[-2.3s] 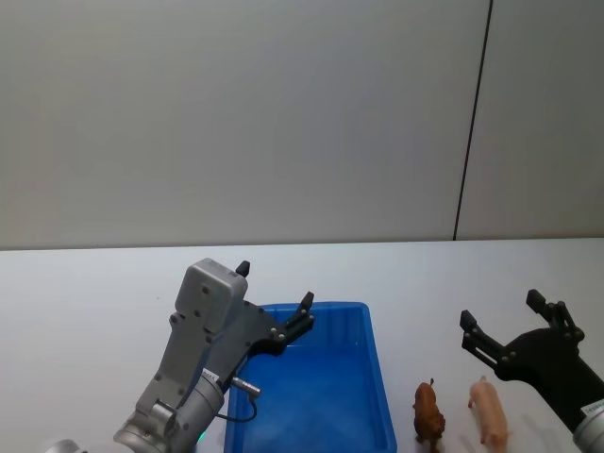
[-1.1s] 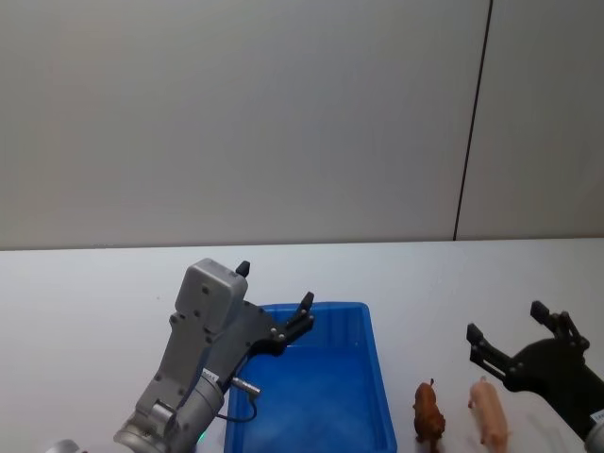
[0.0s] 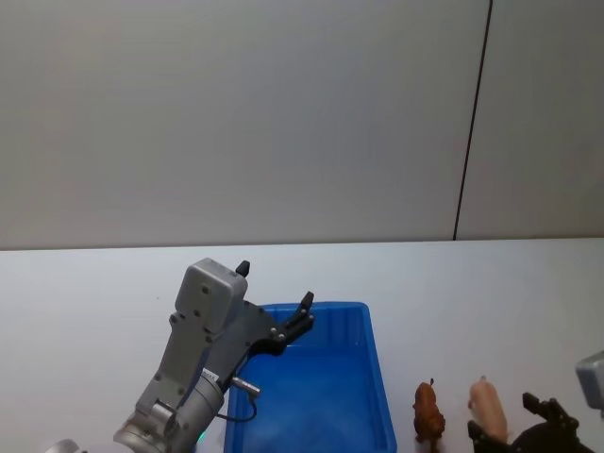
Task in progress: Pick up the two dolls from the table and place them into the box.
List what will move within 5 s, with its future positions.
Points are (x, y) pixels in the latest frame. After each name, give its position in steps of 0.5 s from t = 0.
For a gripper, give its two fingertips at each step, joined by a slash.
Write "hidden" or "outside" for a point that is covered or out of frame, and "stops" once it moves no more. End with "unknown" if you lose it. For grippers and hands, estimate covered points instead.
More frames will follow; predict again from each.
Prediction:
pink toy pig: (490, 414) (488, 412) (487, 403) (486, 360) (445, 310) (366, 316) (275, 411) stops
robot's right gripper: (471, 427)/(522, 399) (468, 432)/(510, 411) (481, 425)/(501, 416) (483, 382)/(503, 372) (440, 328)/(459, 317) (363, 336)/(382, 322) (334, 350)/(371, 320) (383, 360)/(429, 325) (414, 398)/(460, 363) (414, 426)/(458, 391) (420, 427)/(448, 405)

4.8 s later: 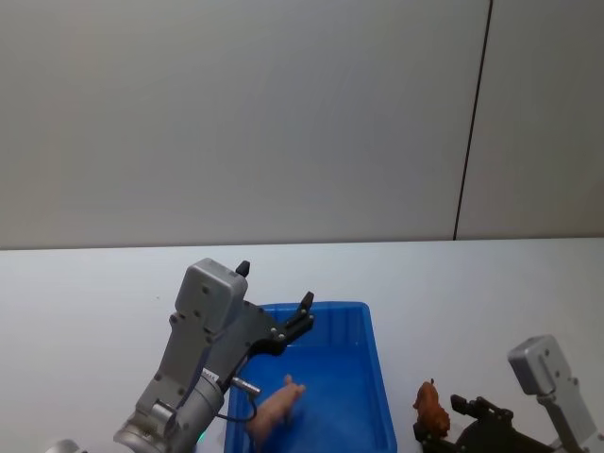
pink toy pig: (274, 411) (274, 411) (274, 411) (266, 411) (258, 411) stops
brown toy lion: (431, 412) (435, 401) (438, 362) (377, 371) (316, 379) (305, 380) stops
robot's left gripper: (245, 265)/(305, 296) (245, 265)/(305, 296) (245, 265)/(305, 296) (245, 265)/(305, 296) (245, 265)/(305, 296) (245, 265)/(305, 296) (245, 266)/(305, 296) (210, 279)/(271, 308) (150, 345)/(214, 365) (133, 397)/(196, 414) (136, 417)/(197, 433)
robot's right gripper: (415, 430)/(452, 401) (427, 418)/(446, 403) (429, 381)/(450, 364) (390, 332)/(410, 314) (345, 343)/(377, 314) (364, 347)/(408, 308) (408, 359)/(452, 320) (421, 364)/(465, 324) (425, 365)/(470, 326) stops

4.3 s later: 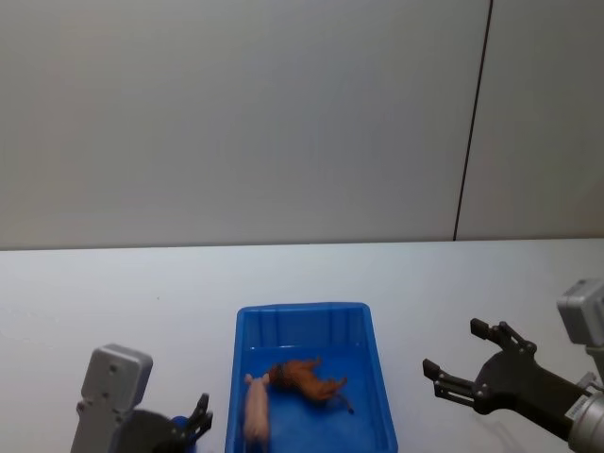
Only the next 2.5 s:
blue toy: (177, 440) (174, 439) (171, 438) (168, 418) (196, 371) (274, 371)
robot's left gripper: (137, 379)/(201, 397) (134, 413)/(195, 428) (148, 422)/(195, 435) (153, 411)/(183, 420) (180, 355)/(204, 364) (248, 313)/(288, 335)

